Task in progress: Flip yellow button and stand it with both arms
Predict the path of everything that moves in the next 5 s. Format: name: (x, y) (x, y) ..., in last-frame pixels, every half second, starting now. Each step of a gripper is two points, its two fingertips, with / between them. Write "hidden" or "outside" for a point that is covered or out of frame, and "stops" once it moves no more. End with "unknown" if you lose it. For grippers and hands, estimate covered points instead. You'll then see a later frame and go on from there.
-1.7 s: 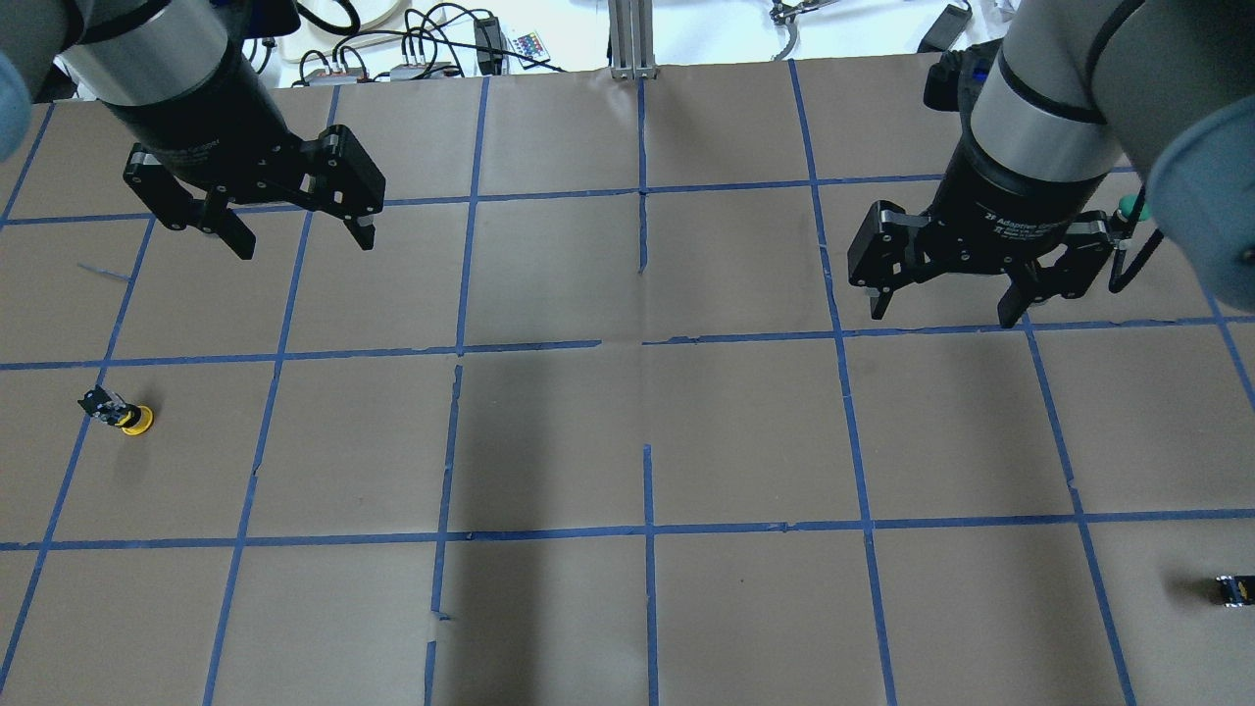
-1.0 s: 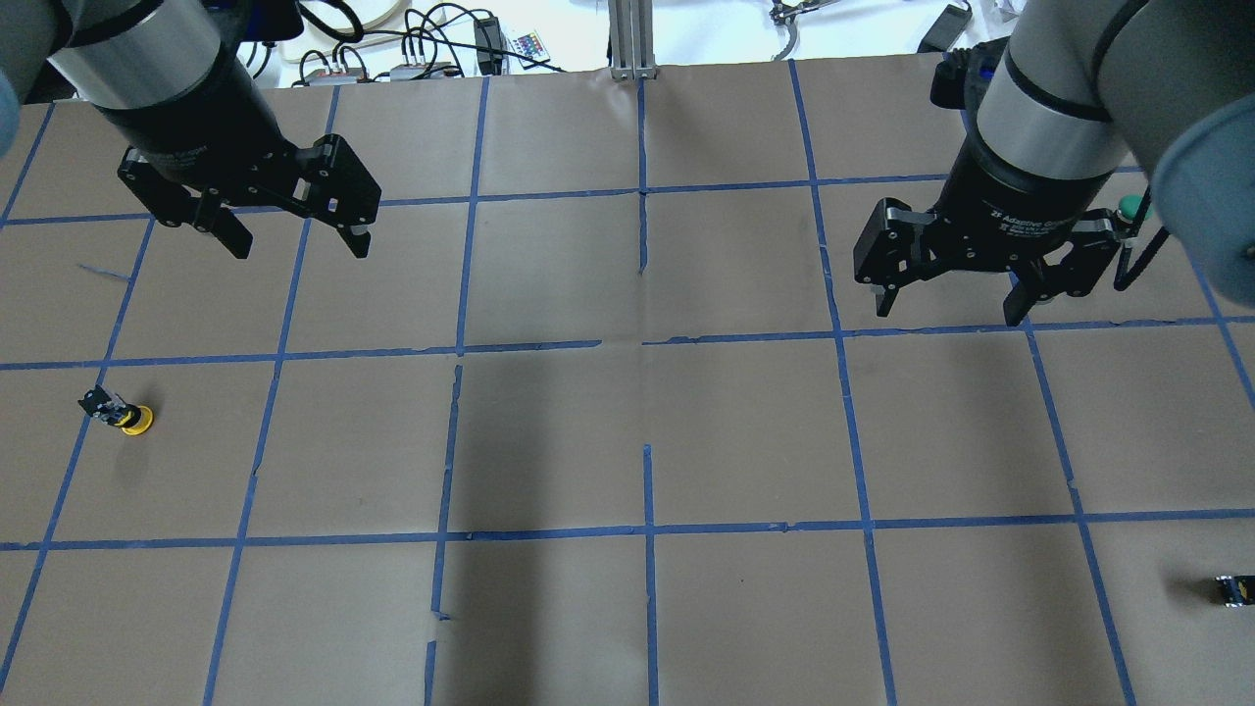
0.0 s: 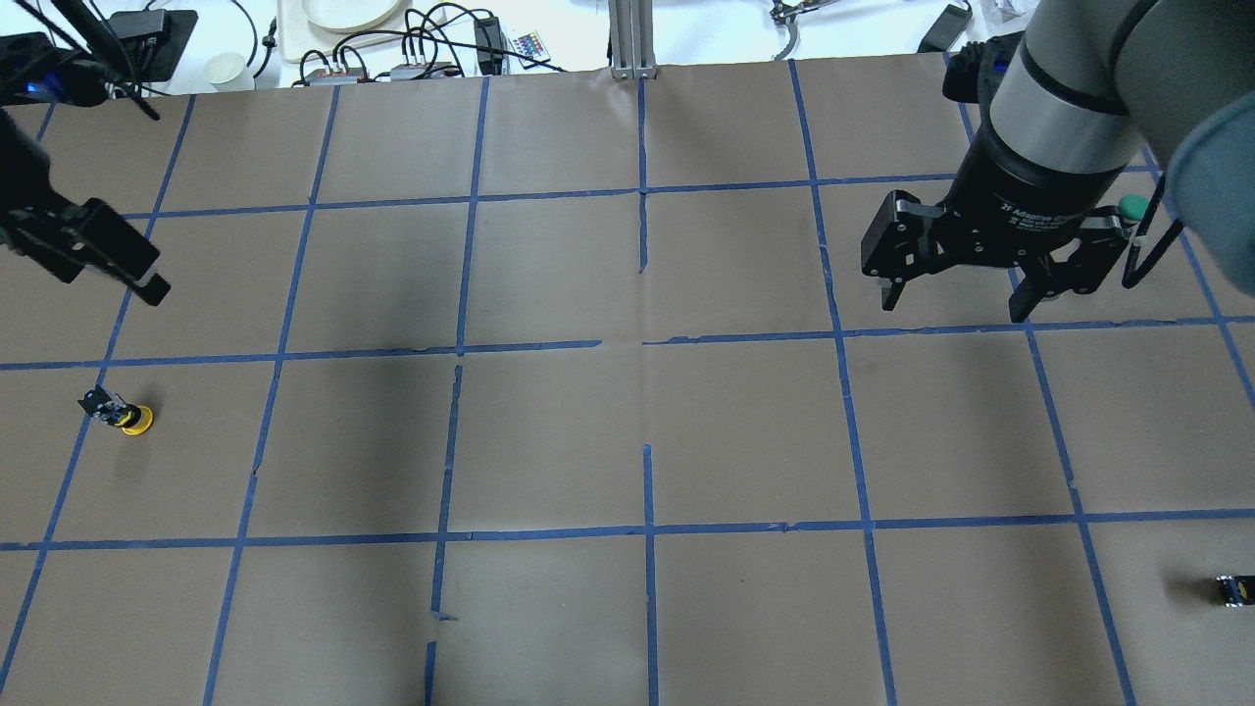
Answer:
yellow push button: (118, 414) (118, 414) (118, 414) (118, 414) (118, 414) (118, 414) (118, 414) (119, 415) (117, 410) (135, 397) (216, 386)
robot's left gripper: (87, 272)/(172, 291) (22, 290)/(73, 328) (16, 303)/(52, 348) (53, 344)/(97, 384) (65, 377)/(106, 417) (78, 392)/(116, 430) (81, 391)/(116, 426) (85, 390)/(117, 423) (94, 396)/(111, 414) (86, 379)/(105, 398) (164, 374)/(182, 388)

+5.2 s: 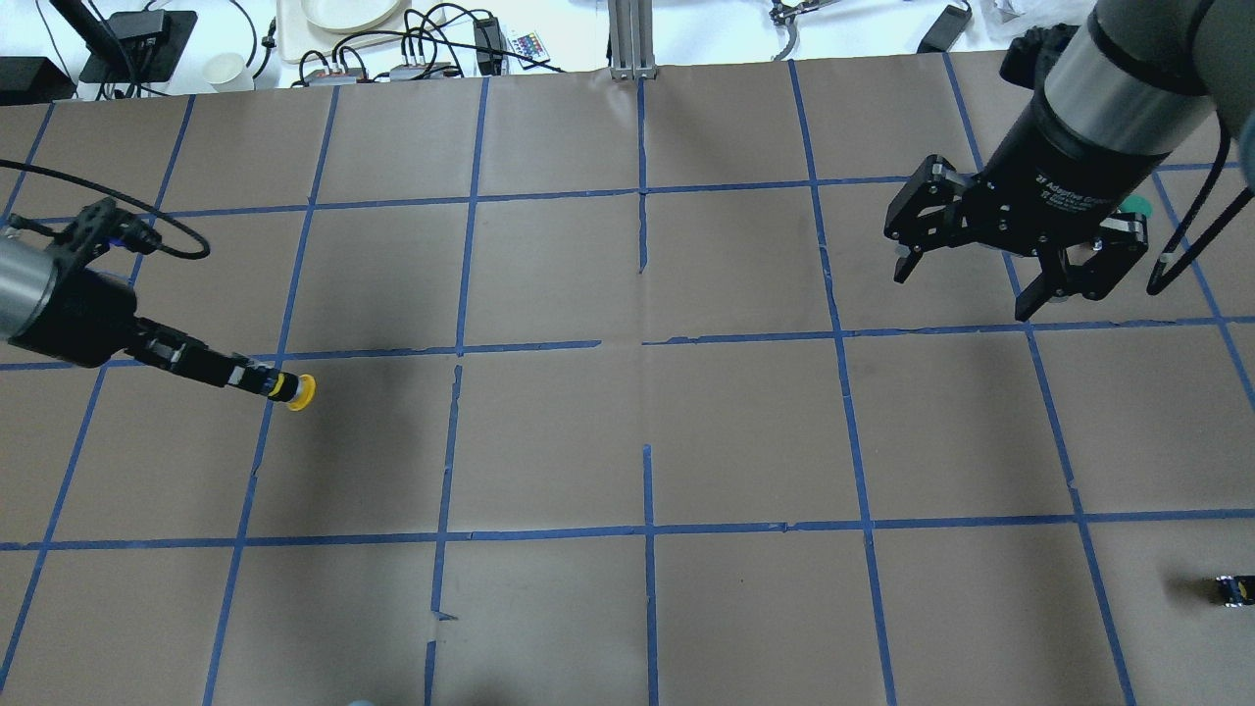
yellow push button: (278, 384) (445, 331) (599, 262) (719, 217) (732, 191) (728, 181) (726, 172) stops
robot's left gripper: (229, 375)/(247, 385) (405, 329)/(428, 329) (590, 252)/(620, 232) (693, 223)/(721, 191) (705, 202)/(721, 164) (708, 202)/(716, 162) (701, 193)/(704, 151) stops
robot's right gripper: (903, 280)/(1016, 308) (900, 243)/(990, 318) (830, 194)/(889, 297) (817, 133)/(847, 251) (839, 128)/(855, 238) (823, 127)/(830, 232) (808, 121)/(809, 223) (776, 120)/(777, 223) (773, 118)/(773, 225) (766, 126)/(767, 229) (764, 126)/(764, 227)

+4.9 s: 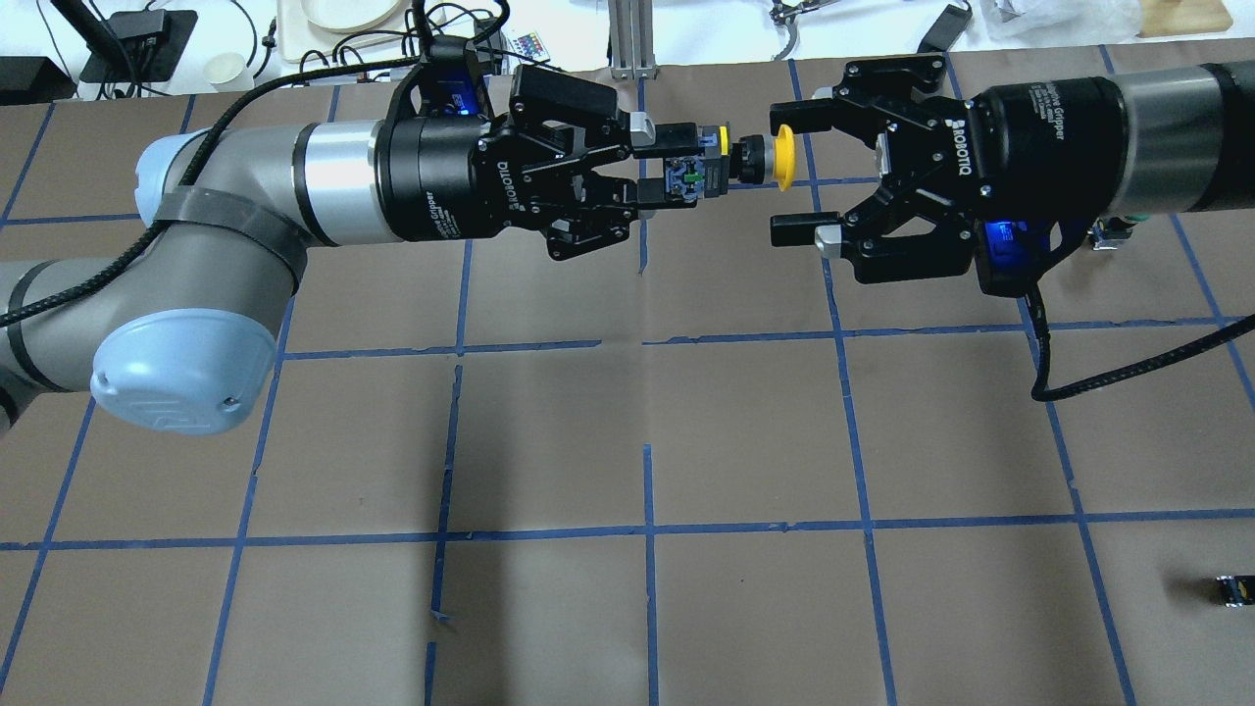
yellow push button: (728, 163) (728, 161) (728, 160) (728, 159) (730, 153) (746, 144) (811, 177) (903, 285) (1044, 335) (1119, 334) (1171, 334)
robot's left gripper: (704, 188)/(705, 142) (704, 187)/(706, 142) (704, 187)/(706, 141) (704, 187)/(705, 142) (694, 199)/(696, 118) (642, 188)/(640, 76) (580, 230)/(613, 147) (535, 244)/(616, 205) (395, 184)/(499, 194) (266, 206)/(369, 205) (268, 255)/(368, 247)
robot's right gripper: (764, 126)/(764, 227) (756, 139)/(755, 205) (754, 142)/(753, 191) (755, 139)/(754, 188) (755, 138)/(754, 187) (762, 132)/(761, 181) (845, 152)/(853, 206) (938, 279)/(971, 322) (1041, 324)/(1086, 338) (1098, 316)/(1134, 307) (1169, 330)/(1189, 304)

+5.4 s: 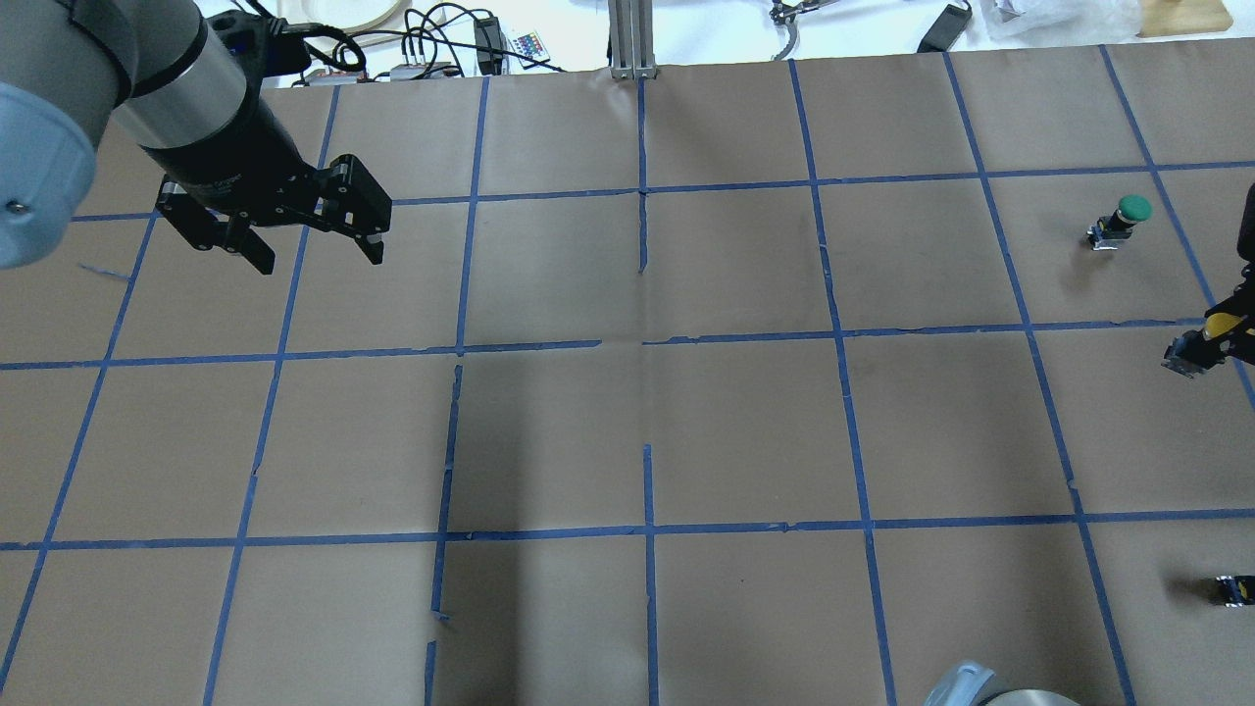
yellow push button: (1200, 345) (1192, 357) (1183, 368) (1177, 376) (1174, 379) stops
robot's right gripper: (1206, 342)/(1214, 312) (1222, 359)/(1223, 328) (1201, 373)/(1198, 342) (1194, 380)/(1189, 350) (1190, 384)/(1184, 354) (1190, 386)/(1183, 355) (1188, 390)/(1180, 355) (1194, 396)/(1182, 341) (1223, 376)/(1221, 310) (1200, 322)/(1250, 263) (1057, 277)/(1151, 268)

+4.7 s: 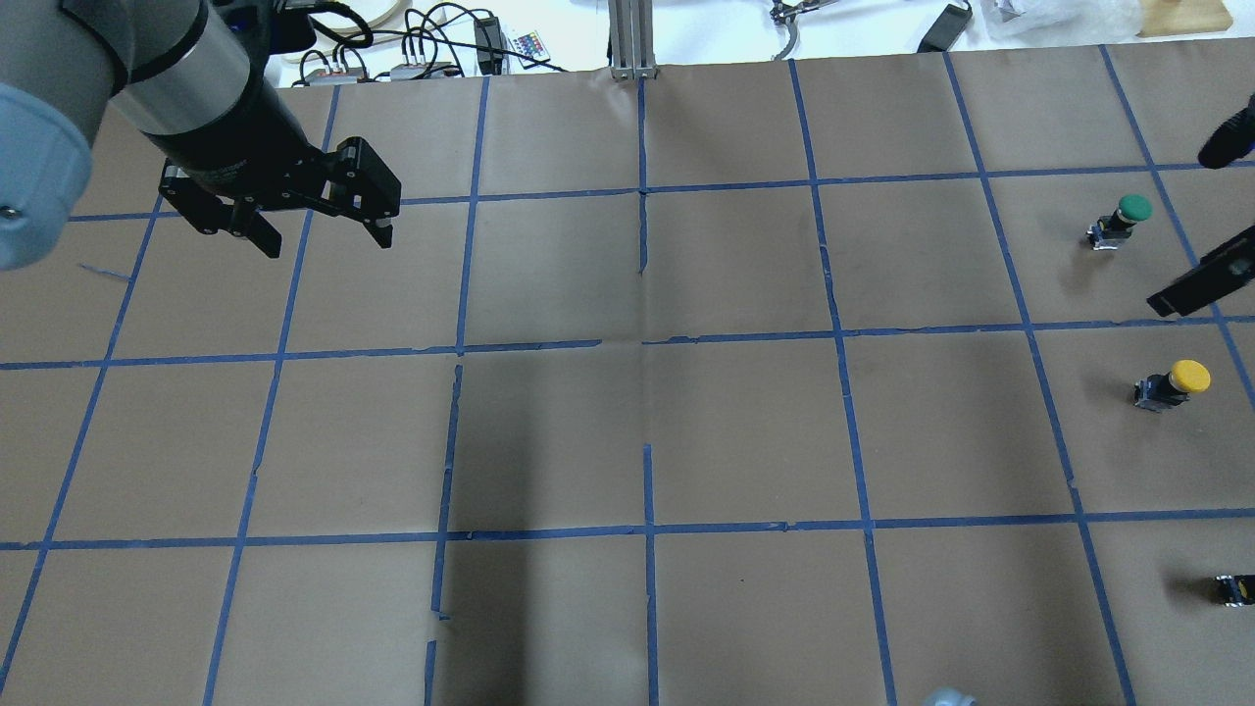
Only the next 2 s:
robot's left gripper: (281, 249)/(383, 239) (269, 262)/(373, 251) (255, 257)/(361, 247) stops
robot's right gripper: (1154, 302)/(1223, 257) (1014, 270)/(1112, 274) (907, 287)/(1018, 301) (895, 303)/(1011, 314) (902, 294)/(1018, 307)

